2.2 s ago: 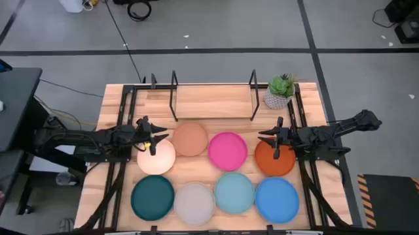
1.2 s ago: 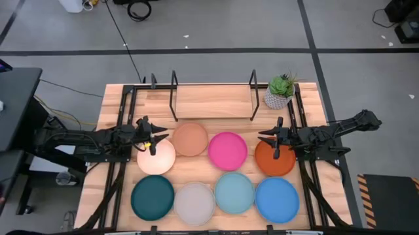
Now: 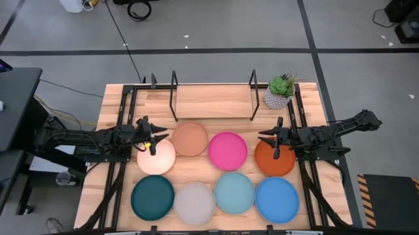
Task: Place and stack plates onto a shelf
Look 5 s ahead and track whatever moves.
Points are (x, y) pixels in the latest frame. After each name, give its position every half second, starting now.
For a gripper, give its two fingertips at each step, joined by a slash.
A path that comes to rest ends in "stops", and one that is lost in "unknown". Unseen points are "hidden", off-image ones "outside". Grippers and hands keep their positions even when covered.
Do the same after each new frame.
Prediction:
magenta plate: (228, 151) (228, 151) (228, 151) (228, 151) (228, 151) (228, 151) (228, 151) (228, 151) (228, 151) (229, 148) (228, 142)
robot's left gripper: (168, 129)/(169, 134) (168, 129)/(169, 134) (168, 129)/(169, 134) (169, 131)/(170, 135) (168, 141)/(166, 147) (166, 142)/(164, 149) (168, 134)/(167, 140) (167, 128)/(167, 134) stops
robot's right gripper: (257, 137)/(258, 133) (257, 137)/(258, 133) (257, 137)/(258, 133) (260, 133)/(260, 129) (260, 125)/(261, 121) (245, 127)/(246, 123) (237, 141)/(237, 135) (243, 162)/(239, 153) (245, 166)/(241, 159) (244, 163)/(243, 160) (240, 161)/(240, 160)

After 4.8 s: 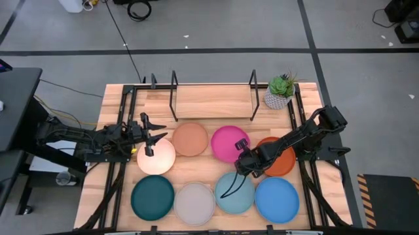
magenta plate: (230, 144) (225, 138) (230, 106) (233, 100) stops
salmon plate: (190, 139) (190, 139) (190, 139) (191, 139) (191, 139) (191, 139) (191, 139) (191, 139) (198, 140) (196, 125) (192, 104)
robot's right gripper: (243, 159)/(242, 159) (236, 154)/(236, 153) (233, 122)/(233, 121) (234, 116)/(234, 115) (236, 122)/(236, 118) (217, 146)/(216, 140) (207, 151)/(204, 144) (204, 150)/(201, 146) (209, 152)/(208, 151) (204, 140)/(204, 139) (200, 122)/(200, 121)

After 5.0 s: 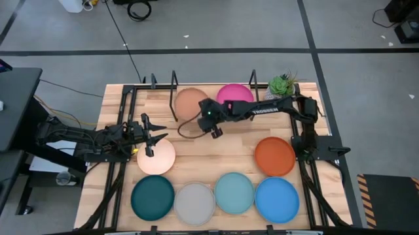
dark orange plate: (275, 157) (275, 157) (275, 157) (275, 157) (275, 157) (275, 157) (272, 151) (258, 142) (238, 137) (223, 114) (228, 106)
robot's right gripper: (200, 122)/(200, 121) (202, 117)/(201, 115) (208, 133)/(206, 129) (224, 165)/(221, 160) (249, 159)/(251, 152) (257, 166)/(259, 159) (257, 163)/(259, 160) (257, 159)/(257, 158) (240, 159)/(240, 159) (230, 134)/(230, 133) (233, 122)/(233, 121)

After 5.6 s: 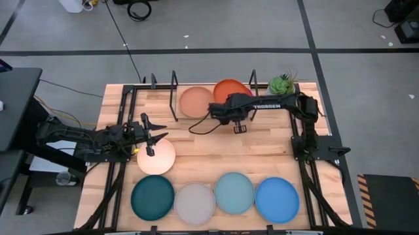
light teal plate: (234, 193) (234, 193) (234, 193) (234, 193) (234, 192) (234, 191) (224, 167) (212, 136) (199, 105) (196, 99) (198, 99)
robot's right gripper: (238, 115)/(238, 114) (241, 116)/(240, 114) (231, 131)/(230, 125) (227, 166)/(225, 160) (228, 174)/(226, 168) (234, 176)/(232, 171) (229, 160)/(229, 159) (212, 123)/(212, 122) (204, 87)/(204, 87) (202, 84)/(202, 84) (206, 84)/(206, 83)

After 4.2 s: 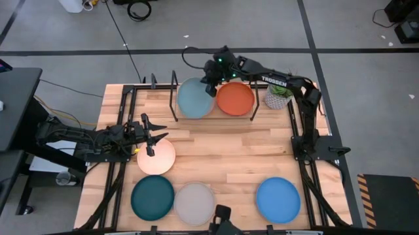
blue plate: (278, 200) (278, 200) (278, 200) (278, 200) (278, 200) (278, 200) (278, 200) (278, 200) (278, 199) (276, 199) (270, 197)
robot's right gripper: (200, 82)/(201, 81) (204, 84)/(204, 84) (206, 84)/(207, 84) (206, 85)/(206, 83) (202, 98)/(203, 96) (202, 143)/(202, 141) (246, 169)/(245, 166) (268, 176)/(266, 171) (270, 179)/(266, 173) (268, 181)/(267, 179) (261, 179)/(261, 178)

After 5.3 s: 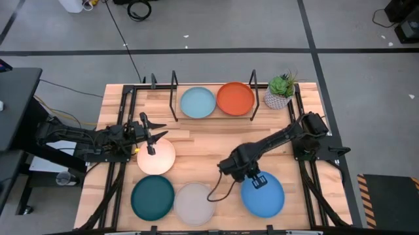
blue plate: (263, 195) (244, 165) (231, 126) (228, 105) (227, 97) (229, 95) (233, 97) (236, 98) stops
robot's left gripper: (167, 125)/(168, 131) (167, 125)/(168, 131) (167, 125)/(168, 131) (167, 125)/(168, 131) (167, 125)/(168, 131) (167, 125)/(168, 131) (167, 125)/(168, 131) (167, 125)/(168, 131) (169, 141)/(168, 148) stops
robot's right gripper: (253, 175)/(253, 175) (237, 149)/(237, 149) (228, 106)/(228, 105) (227, 79)/(227, 79) (224, 72)/(224, 71) (232, 75)/(232, 75) (237, 78)/(237, 77) (229, 86)/(229, 83) (212, 110)/(212, 108) (200, 131)/(200, 130) (195, 147)/(195, 147)

